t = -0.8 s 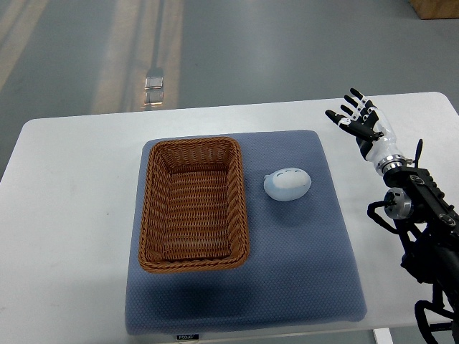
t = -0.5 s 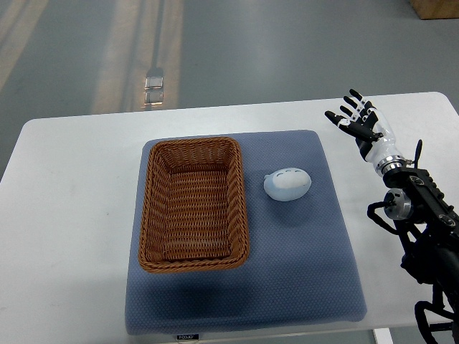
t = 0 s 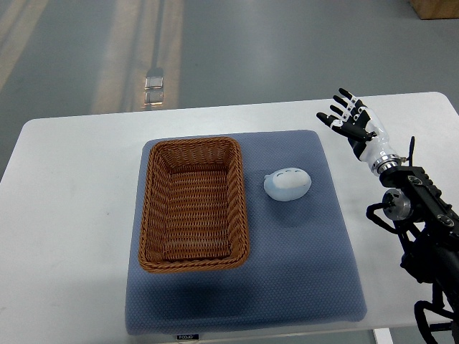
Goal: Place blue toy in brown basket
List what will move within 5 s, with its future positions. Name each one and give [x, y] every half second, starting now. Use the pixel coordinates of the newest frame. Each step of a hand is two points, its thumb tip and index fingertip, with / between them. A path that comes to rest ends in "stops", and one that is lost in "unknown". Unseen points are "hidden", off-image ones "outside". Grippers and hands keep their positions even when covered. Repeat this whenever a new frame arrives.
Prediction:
light blue plush toy: [288, 184] [288, 184] [288, 184] [288, 184] [288, 184] [288, 184] [290, 181] [279, 144] [234, 148] [190, 171] [191, 176]
five-fingered robot hand: [318, 115]/[330, 117] [306, 120]/[319, 115] [301, 130]/[316, 113] [304, 160]/[316, 131] [313, 179]/[306, 138] [300, 198]/[286, 158] [293, 191]/[284, 165] [282, 152]/[271, 130] [240, 158]/[220, 136] [204, 178]/[169, 147] [225, 160]/[204, 116]

